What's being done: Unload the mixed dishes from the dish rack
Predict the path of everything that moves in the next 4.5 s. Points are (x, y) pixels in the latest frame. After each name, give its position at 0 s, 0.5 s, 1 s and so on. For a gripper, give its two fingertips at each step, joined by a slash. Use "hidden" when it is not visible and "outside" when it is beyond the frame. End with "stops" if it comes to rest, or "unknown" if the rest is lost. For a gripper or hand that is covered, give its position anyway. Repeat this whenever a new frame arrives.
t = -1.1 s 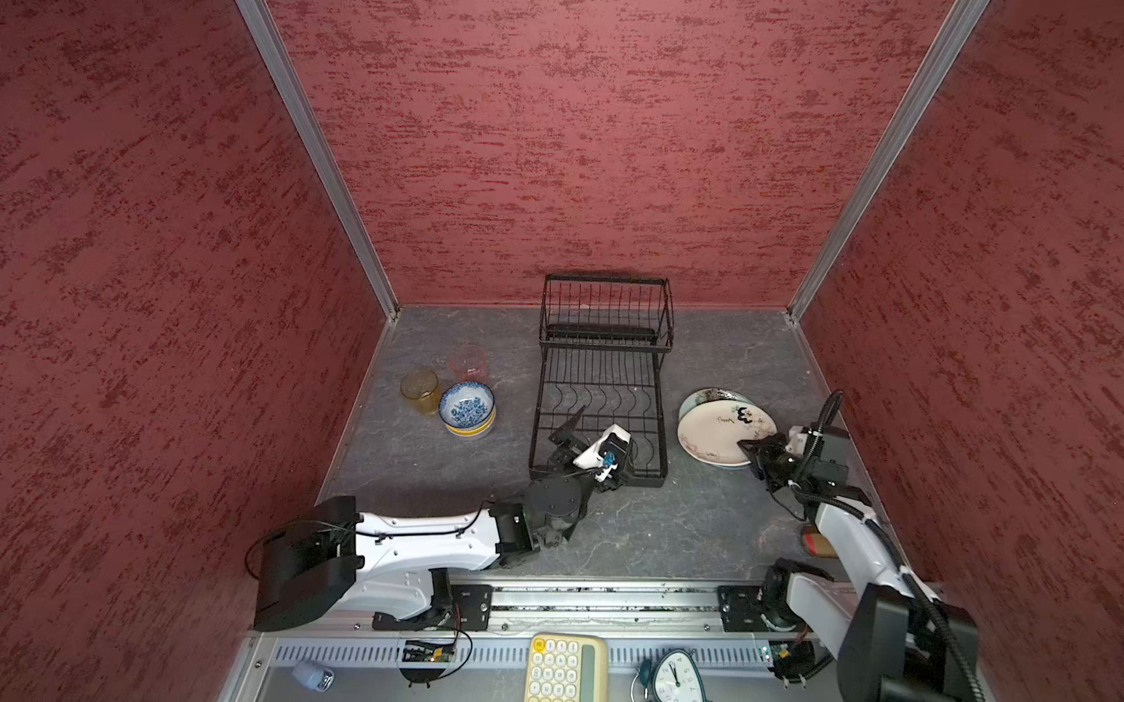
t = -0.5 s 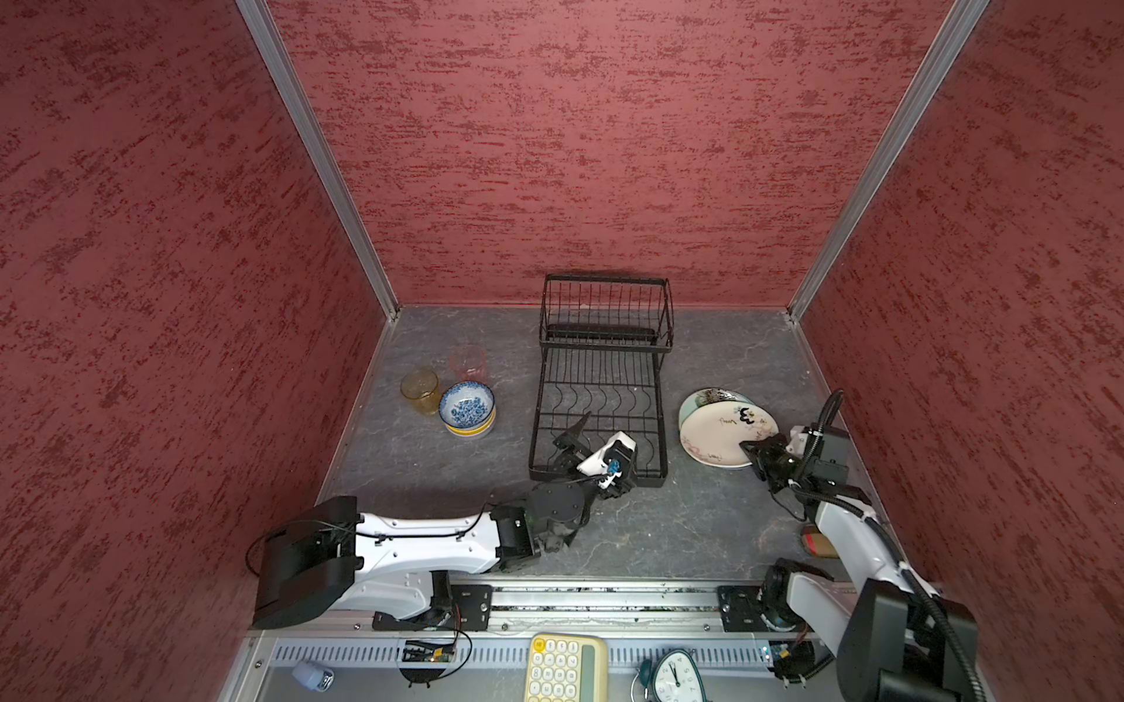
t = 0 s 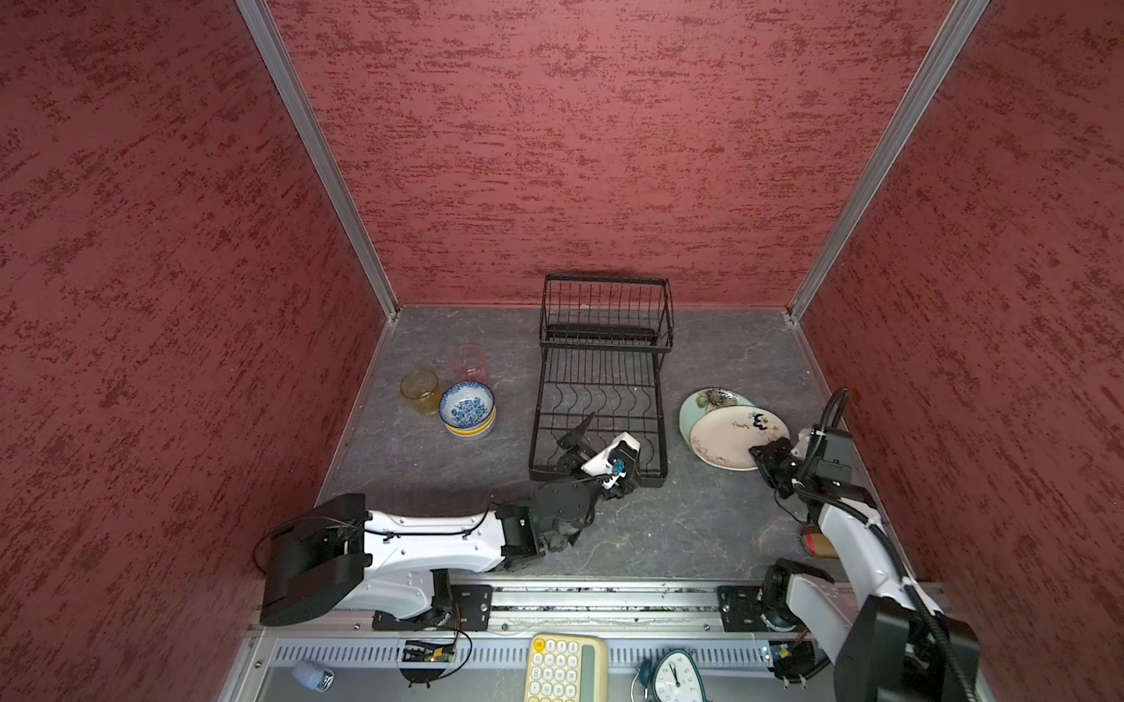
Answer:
robot's left gripper: (595, 415)/(636, 449) (596, 415)/(637, 449) (597, 415)/(638, 449) (556, 390)/(601, 414) (489, 382)/(538, 388) (465, 393)/(512, 394) (447, 395)/(495, 393) (423, 403)/(468, 395) (431, 395)/(475, 390) (434, 391)/(477, 387)
robot's right gripper: (750, 448)/(754, 456) (746, 437)/(759, 459) (742, 428)/(769, 460) (739, 405)/(769, 432) (731, 394)/(769, 407) (740, 391)/(781, 403) (748, 395)/(792, 409) (747, 395)/(791, 408) (746, 394)/(791, 407) (745, 387)/(789, 399)

